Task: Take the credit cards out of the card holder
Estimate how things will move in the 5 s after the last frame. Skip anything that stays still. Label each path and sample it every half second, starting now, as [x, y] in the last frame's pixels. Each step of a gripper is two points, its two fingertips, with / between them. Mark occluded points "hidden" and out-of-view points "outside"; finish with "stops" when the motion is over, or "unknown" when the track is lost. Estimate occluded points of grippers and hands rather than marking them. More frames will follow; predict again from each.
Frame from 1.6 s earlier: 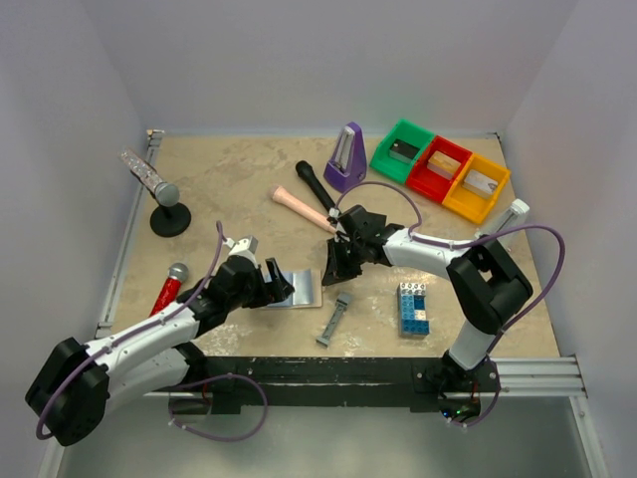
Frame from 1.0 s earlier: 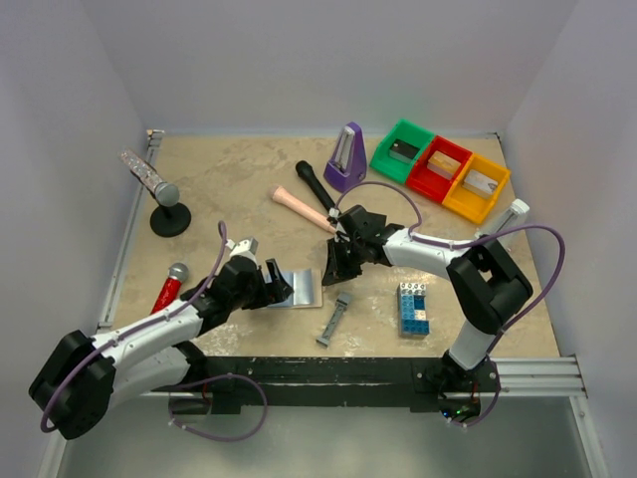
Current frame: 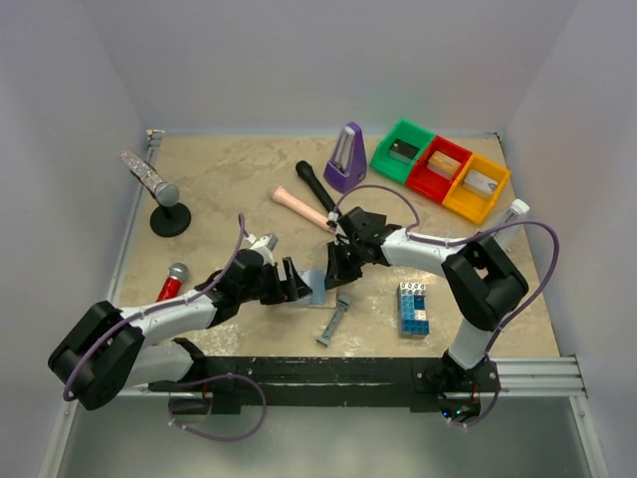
robot's left gripper: [290, 294]/[312, 290] [293, 291]/[313, 288] [271, 287]/[294, 282] [268, 285]/[286, 281] [273, 286]/[280, 284] [273, 291]/[279, 289] [276, 294]/[277, 294] [271, 295]/[272, 294] [276, 289]/[276, 289] stops
robot's right gripper: [325, 287]/[325, 287] [326, 288]/[326, 288] [333, 282]/[342, 281] [324, 265]/[325, 265] [302, 288]/[310, 287] [299, 285]/[310, 284] [295, 287]/[305, 286] [284, 287]/[294, 285] [293, 289]/[303, 288] stops

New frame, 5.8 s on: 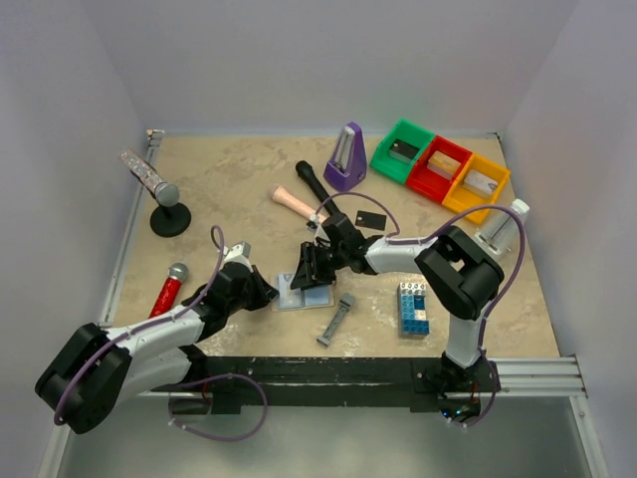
silver credit card: [290, 291] [290, 290] [290, 289] [293, 288] [295, 288] [296, 286] [298, 284] [300, 283] [300, 283] [301, 282] [305, 277]
robot's right gripper: [291, 287]/[299, 288] [287, 284]/[295, 286] [287, 287]/[294, 288] [285, 286]/[292, 288] [288, 289]/[294, 290] [289, 287]/[294, 288] [293, 285]/[298, 286] [297, 283]/[301, 284] [299, 283]/[302, 283] [303, 284]/[303, 284] [308, 278]/[308, 278]

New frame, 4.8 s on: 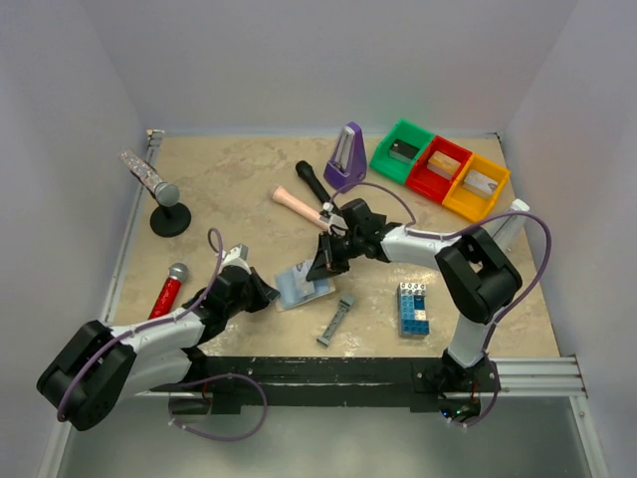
silver credit card: [304, 279] [308, 272] [310, 265] [301, 266] [291, 272] [298, 286] [303, 295] [301, 301] [300, 312] stops
robot's left gripper: [277, 292]/[277, 292] [273, 293]/[273, 293] [260, 284]/[278, 277] [271, 269]/[285, 269] [285, 271]/[290, 275] [291, 278]/[291, 278] [304, 294]/[304, 294] [298, 311]/[298, 311] stops
robot's right gripper: [307, 279]/[307, 279] [312, 274]/[312, 274] [316, 265]/[316, 265] [307, 269]/[307, 269] [298, 272]/[298, 272] [299, 280]/[302, 278] [328, 298]/[331, 287] [331, 297]/[335, 284] [313, 300]/[318, 289] [306, 301]/[309, 293] [306, 301]/[306, 300]

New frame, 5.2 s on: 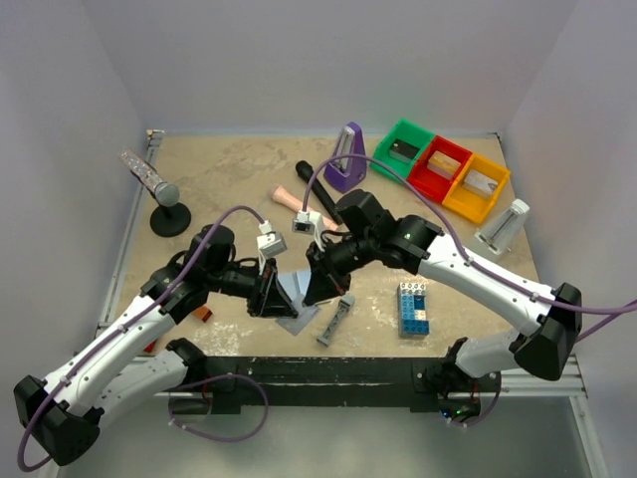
silver credit card: [298, 315] [347, 266] [396, 231] [406, 221] [402, 217] [404, 220] [407, 223] stops
robot's left gripper: [297, 311]/[298, 314] [273, 270]/[291, 282] [260, 274]/[281, 277] [265, 276]/[284, 278] [270, 278]/[290, 280] stops
robot's right gripper: [306, 302]/[306, 302] [350, 259]/[350, 259] [410, 224]/[410, 224] [416, 213]/[416, 213] [410, 208]/[410, 208] [412, 215]/[412, 215] [415, 213]/[415, 213] [417, 213]/[417, 213] [418, 213]/[418, 213] [416, 212]/[419, 214] [417, 213]/[423, 216]

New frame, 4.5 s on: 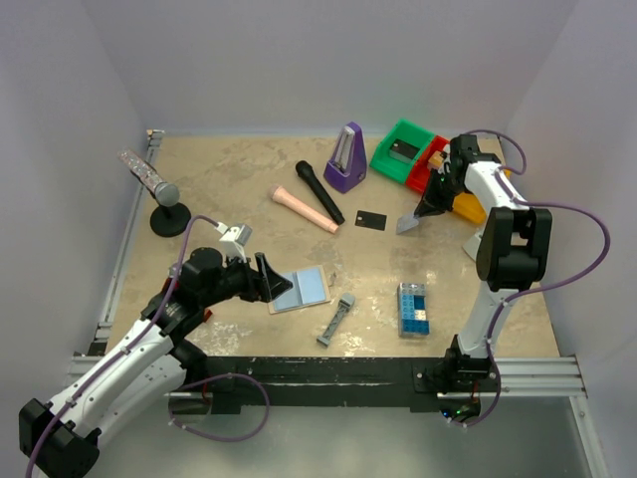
robot's left gripper: [272, 281]/[291, 283] [272, 280]/[291, 282] [272, 280]/[291, 282] [268, 284]/[286, 284] [262, 296]/[279, 292] [261, 298]/[279, 292] [261, 299]/[279, 294] [261, 299]/[279, 293] [266, 297]/[284, 291] stops
robot's right gripper: [416, 213]/[419, 214] [416, 213]/[422, 216] [422, 215]/[429, 219] [347, 228]/[361, 227] [326, 277]/[342, 272] [323, 275]/[340, 270] [329, 279]/[338, 276] [333, 283]/[333, 283] [332, 295]/[332, 295] [326, 288]/[326, 288] [326, 290]/[326, 290]

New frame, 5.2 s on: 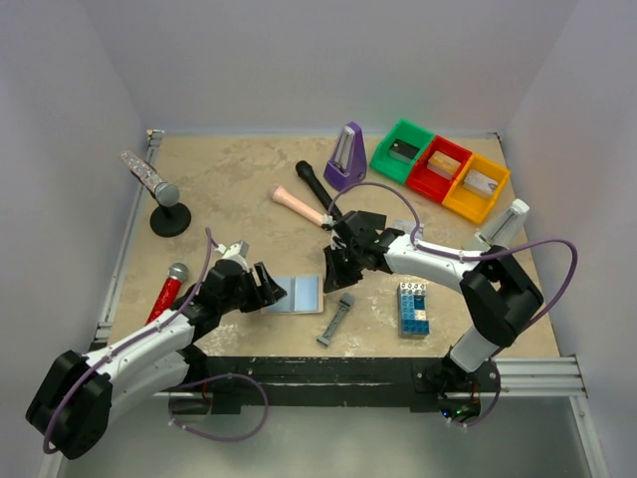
robot's left gripper: [267, 298]/[285, 292] [273, 297]/[290, 291] [283, 295]/[299, 290] [283, 286]/[299, 283] [269, 295]/[288, 289] [270, 296]/[289, 291] [277, 296]/[295, 291] [286, 297]/[303, 293] [297, 290]/[311, 288] stops
robot's right gripper: [326, 290]/[326, 290] [326, 290]/[326, 290] [324, 292]/[324, 292] [324, 291]/[324, 291] [324, 291]/[324, 291] [324, 292]/[324, 292] [314, 291]/[314, 291] [312, 290]/[312, 290] [312, 290]/[312, 290] [319, 296]/[319, 296] [321, 293]/[321, 293]

